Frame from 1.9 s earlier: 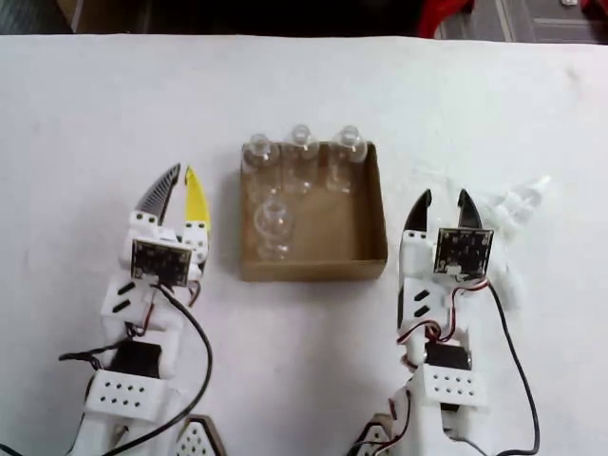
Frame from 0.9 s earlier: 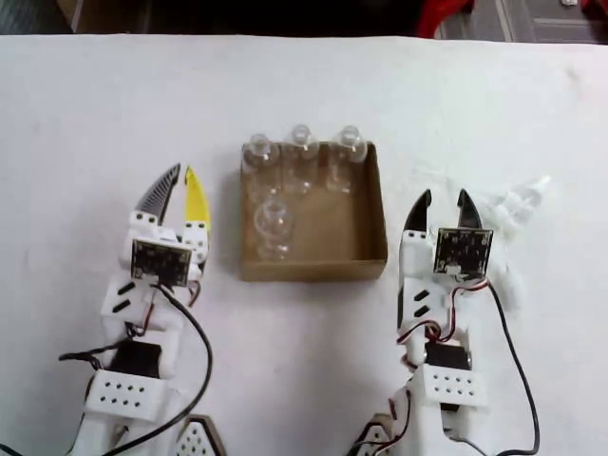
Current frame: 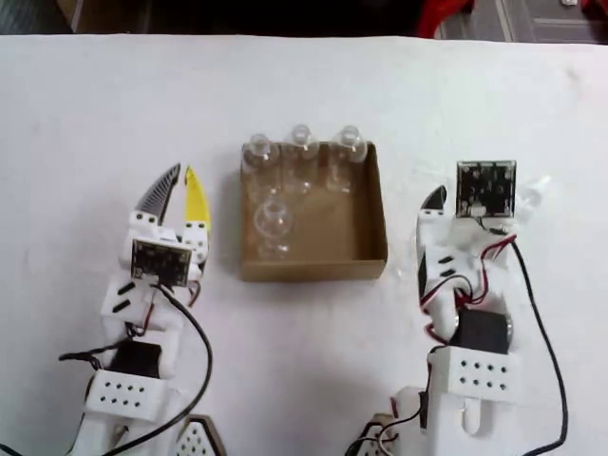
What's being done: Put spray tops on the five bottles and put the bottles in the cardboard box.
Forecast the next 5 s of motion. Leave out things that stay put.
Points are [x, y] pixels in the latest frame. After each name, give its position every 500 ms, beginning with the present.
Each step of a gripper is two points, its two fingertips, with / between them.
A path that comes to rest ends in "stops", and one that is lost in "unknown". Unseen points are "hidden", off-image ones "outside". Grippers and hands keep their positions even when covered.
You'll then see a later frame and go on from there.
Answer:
right gripper: [444, 185]/[476, 187] [443, 207]/[475, 204] [436, 222]/[468, 217] [432, 236]/[464, 230] [429, 245]/[461, 239] [427, 247]/[458, 241] [427, 247]/[458, 241] [427, 247]/[455, 241] [427, 249]/[448, 244] stops

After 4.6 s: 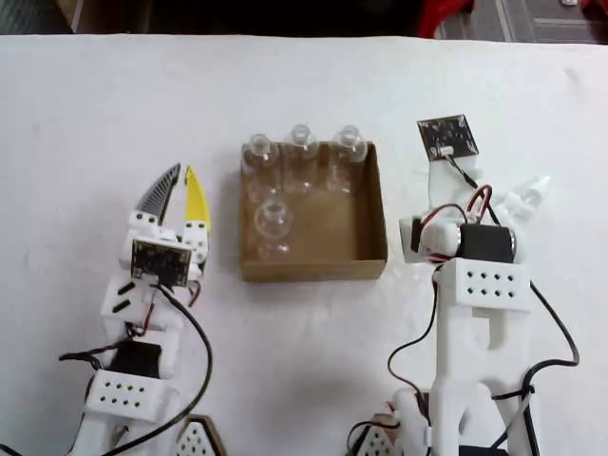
clear plastic bottle: [421, 263] [421, 261] [418, 196] [361, 201] [350, 233] [339, 239] [335, 242] [334, 243] [333, 241] stops
right gripper: [427, 249]/[444, 245] [427, 248]/[444, 244] [427, 190]/[447, 186] [366, 195]/[384, 189] [348, 223]/[364, 217] [338, 230]/[353, 223] [332, 235]/[347, 227] [330, 236]/[346, 228] [329, 236]/[346, 227] [322, 239]/[348, 224] [332, 240]/[366, 223]

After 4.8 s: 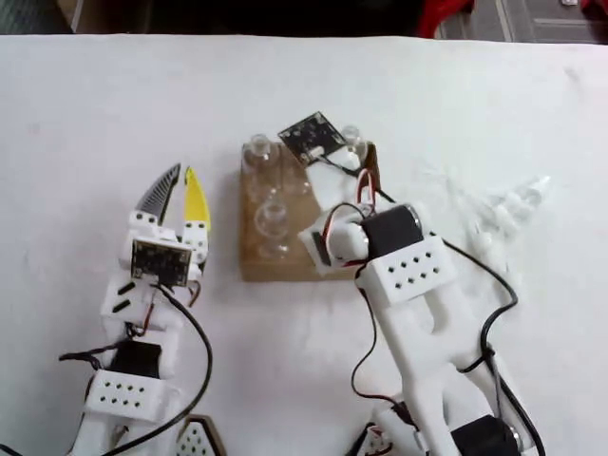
left gripper: [180, 163]/[188, 165] [180, 163]/[188, 165] [180, 163]/[188, 165] [180, 163]/[188, 165] [177, 162]/[190, 164] [161, 159]/[191, 160] [130, 171]/[174, 173] [123, 216]/[183, 226] [113, 205]/[177, 211] [119, 209]/[181, 218] [119, 208]/[181, 217]
right gripper: [314, 242]/[349, 221] [358, 237]/[392, 226] [401, 233]/[436, 230] [436, 229]/[471, 234] [439, 227]/[474, 234] [447, 229]/[481, 236] [438, 230]/[473, 234] [378, 229]/[414, 216] [249, 275]/[281, 226] [193, 260]/[231, 205] [175, 246]/[215, 196]

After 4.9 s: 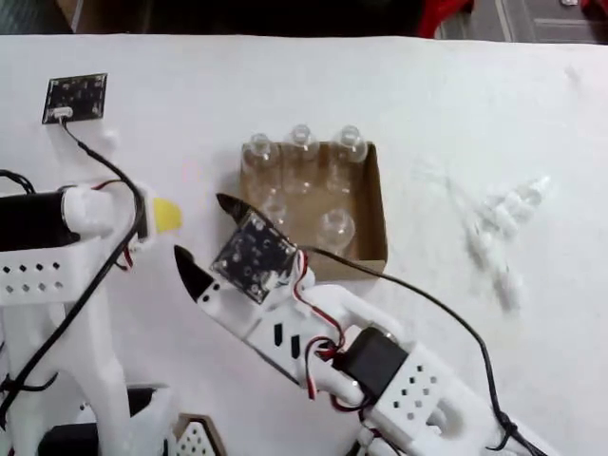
left gripper: [119, 209]/[181, 218] [119, 206]/[181, 215] [120, 204]/[181, 212] [120, 203]/[181, 211] [120, 203]/[181, 211] [120, 203]/[181, 211] [120, 203]/[181, 211] [120, 203]/[181, 211] [113, 194]/[175, 199] [62, 173]/[122, 167] [0, 162]/[55, 147]
right gripper: [176, 245]/[217, 194] [170, 250]/[207, 206] [164, 255]/[197, 219] [163, 252]/[195, 217] [163, 246]/[196, 212] [163, 240]/[196, 207] [163, 240]/[180, 224] [163, 240]/[171, 234] [161, 248]/[168, 244] [159, 267]/[165, 262] [157, 275]/[170, 263]

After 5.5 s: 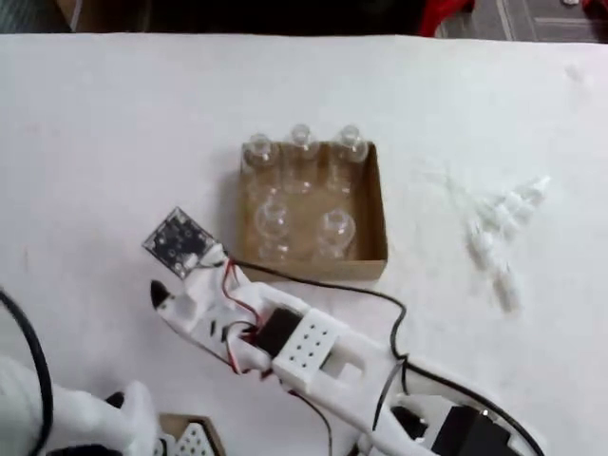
left gripper: outside [0, 185]/[49, 187] [70, 197]/[131, 215] [87, 211]/[144, 234] [24, 190]/[83, 196] [34, 185]/[90, 209] [50, 198]/[103, 237] [88, 226]/[138, 275] [127, 228]/[176, 278] [129, 220]/[177, 256] [119, 233]/[169, 254]
right gripper: [153, 280]/[181, 250] [118, 253]/[152, 215] [109, 242]/[152, 204] [109, 242]/[154, 204] [114, 238]/[176, 181] [118, 234]/[164, 186] [124, 224]/[165, 184] [130, 212]/[179, 177] [132, 209]/[184, 179] [135, 208]/[189, 178] [139, 201]/[197, 173]

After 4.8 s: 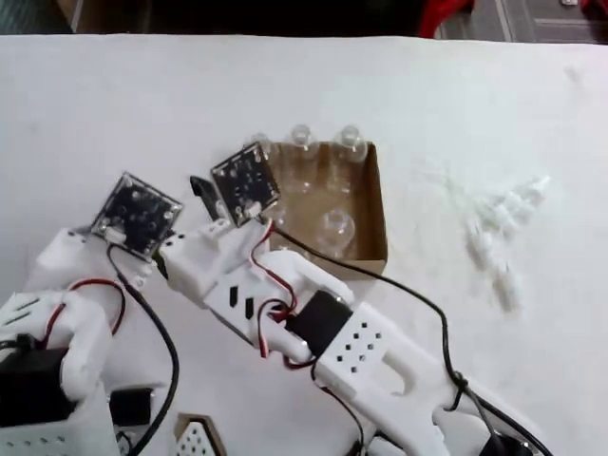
left gripper: [125, 223]/[175, 249] [110, 248]/[161, 261] [115, 232]/[168, 243] [121, 216]/[175, 225] [116, 199]/[148, 203] [74, 188]/[82, 189] [27, 216]/[55, 213] [51, 236]/[112, 237] [115, 253]/[178, 273] [113, 214]/[175, 223] [111, 190]/[128, 192]
right gripper: [136, 206]/[191, 176] [144, 194]/[205, 168] [142, 199]/[197, 173] [139, 204]/[189, 178] [137, 206]/[186, 180] [136, 207]/[185, 182] [136, 208]/[185, 182] [136, 208]/[185, 182] [132, 206]/[182, 181] [125, 212]/[175, 187] [122, 212]/[173, 188]

